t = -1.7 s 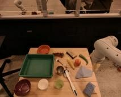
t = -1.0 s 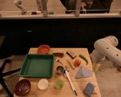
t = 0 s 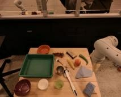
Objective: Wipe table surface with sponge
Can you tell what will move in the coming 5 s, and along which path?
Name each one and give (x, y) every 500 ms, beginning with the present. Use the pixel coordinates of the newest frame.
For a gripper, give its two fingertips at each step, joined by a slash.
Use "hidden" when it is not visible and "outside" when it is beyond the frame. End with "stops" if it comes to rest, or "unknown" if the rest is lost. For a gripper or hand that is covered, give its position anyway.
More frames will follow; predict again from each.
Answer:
robot's right gripper: (93, 70)/(90, 57) (93, 70)/(88, 57) (94, 73)/(86, 60) (98, 77)/(90, 63) (100, 80)/(90, 67) (101, 82)/(90, 69) (101, 82)/(89, 69) (99, 87)/(86, 75) (99, 92)/(86, 80) (96, 93)/(83, 83) (92, 92)/(83, 85)

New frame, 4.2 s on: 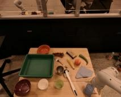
blue sponge: (89, 89) (89, 89) (89, 89) (89, 89) (89, 89) (89, 89) (88, 89) (88, 88) (88, 90) (91, 90) (91, 86)
robot's right gripper: (98, 93)/(85, 82) (95, 93)/(82, 84) (91, 91)/(85, 87) (89, 89)/(88, 88) (88, 89)/(88, 88) (88, 88)/(87, 88) (88, 87)/(87, 87) (86, 86)/(86, 86) (85, 88)/(84, 87) (90, 88)/(89, 87) (89, 84)/(88, 84)

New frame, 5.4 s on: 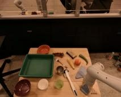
blue sponge: (86, 88) (86, 89) (92, 87) (93, 85) (86, 86) (90, 88) (95, 87) (92, 87) (86, 87) (90, 89) (94, 89)
robot's right gripper: (84, 87)/(83, 86) (84, 88)/(83, 87) (90, 85)/(90, 84) (92, 83)/(91, 82) (85, 85)/(84, 85) (88, 86)/(87, 86) (95, 86)/(95, 85) (90, 85)/(90, 84) (84, 86)/(83, 85) (90, 87)/(89, 87) (92, 87)/(92, 86)

